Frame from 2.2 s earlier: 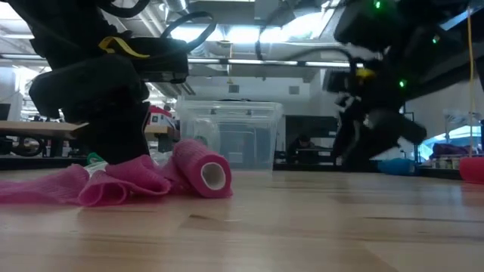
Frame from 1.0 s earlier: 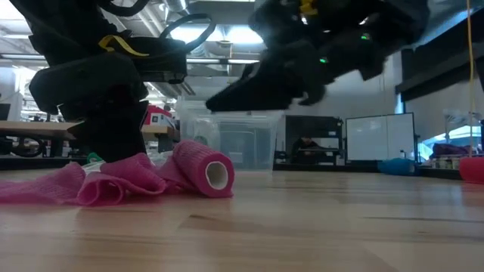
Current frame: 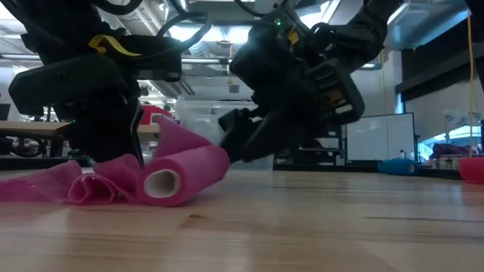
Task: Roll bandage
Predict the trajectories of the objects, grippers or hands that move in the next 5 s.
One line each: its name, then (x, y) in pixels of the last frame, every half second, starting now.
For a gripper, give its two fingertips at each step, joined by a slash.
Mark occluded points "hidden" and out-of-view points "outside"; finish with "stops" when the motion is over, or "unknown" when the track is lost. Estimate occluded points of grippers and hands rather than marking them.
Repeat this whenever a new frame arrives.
pink bandage: (136, 171) (123, 169) (117, 165) (133, 149) (199, 140) (223, 117) (233, 90) (239, 76) (241, 75) (240, 83) (240, 92)
robot's left gripper: (137, 185)/(133, 192) (138, 185)/(135, 192) (139, 185)/(136, 192) (142, 140)/(139, 139) (163, 112)/(162, 105) outside outside outside outside (241, 19)/(241, 19) (226, 48)/(226, 48)
robot's right gripper: (249, 155)/(217, 164) (227, 169)/(205, 173) (205, 163)/(204, 163) (249, 123)/(248, 123) (307, 95)/(306, 95) outside outside outside outside outside outside

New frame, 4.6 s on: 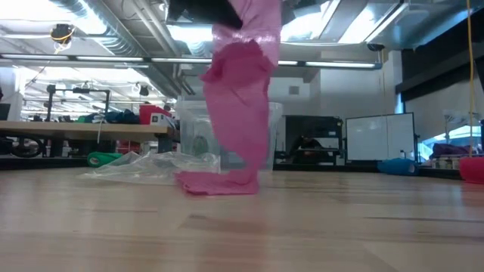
pink bandage: (241, 88) (239, 92) (244, 90) (243, 80) (264, 84) (282, 92) (285, 94) (282, 92) (278, 88) (272, 84) (263, 78)
robot's left gripper: (237, 29)/(237, 29) (225, 52)/(225, 52) (244, 22)/(244, 22) (242, 19)/(246, 12) outside outside outside outside outside outside outside
robot's right gripper: outside outside outside outside outside outside outside outside outside outside (319, 21)/(307, 34)

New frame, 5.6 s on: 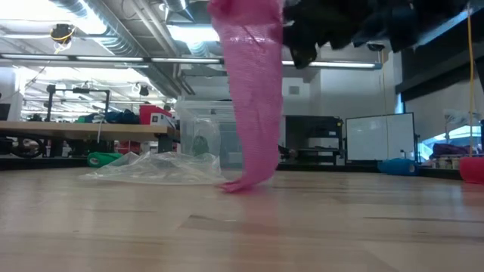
pink bandage: (252, 71) (248, 86) (264, 96) (267, 97) (252, 92) (240, 89) (239, 89) (248, 88) (254, 87) stops
robot's right gripper: (285, 12)/(270, 32) (267, 31)/(266, 32) (281, 86)/(281, 86) (281, 83)/(280, 85) (286, 25)/(274, 43) outside outside outside outside outside outside

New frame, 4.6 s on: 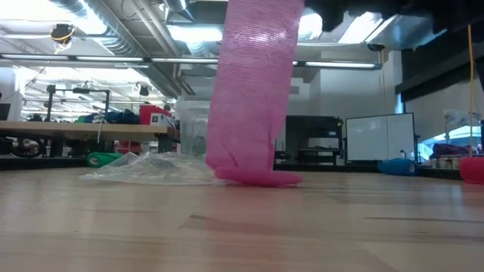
pink bandage: (254, 87) (255, 87) (256, 87) (267, 79) (325, 73) hidden hidden hidden hidden (283, 4) (322, 29)
robot's right gripper: outside outside outside outside outside outside outside outside outside outside (285, 55)/(289, 66)

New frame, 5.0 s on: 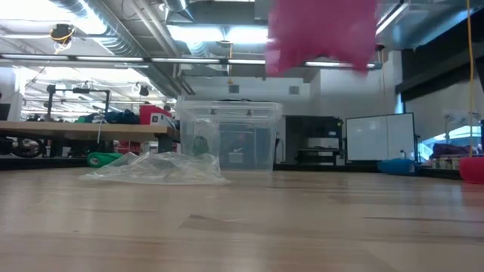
pink bandage: (322, 29) (289, 97) (278, 121) (279, 119) (284, 96) (288, 70) (287, 64) (286, 58) (293, 52) (309, 45) (326, 39)
robot's left gripper: outside (255, 73)/(255, 72) (254, 75)/(255, 74) (255, 70)/(255, 70) (254, 56)/(254, 55) outside outside outside outside outside outside
robot's right gripper: (285, 55)/(289, 66) (278, 48)/(285, 66) (267, 36)/(278, 51) (292, 39)/(298, 58) (332, 3)/(329, 29) (369, 7)/(353, 31) (344, 32)/(331, 54) (336, 5)/(322, 31) outside outside (306, 10)/(308, 11)

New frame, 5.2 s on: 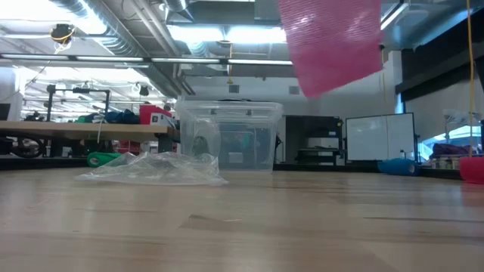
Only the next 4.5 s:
pink bandage: (333, 36) (319, 52) (305, 68) (290, 83) (290, 83) (294, 84) (299, 85) (335, 73) (394, 54) (453, 34)
robot's right gripper: (318, 15)/(318, 24) outside outside outside outside (287, 4)/(287, 4) (289, 13)/(289, 13) outside outside outside

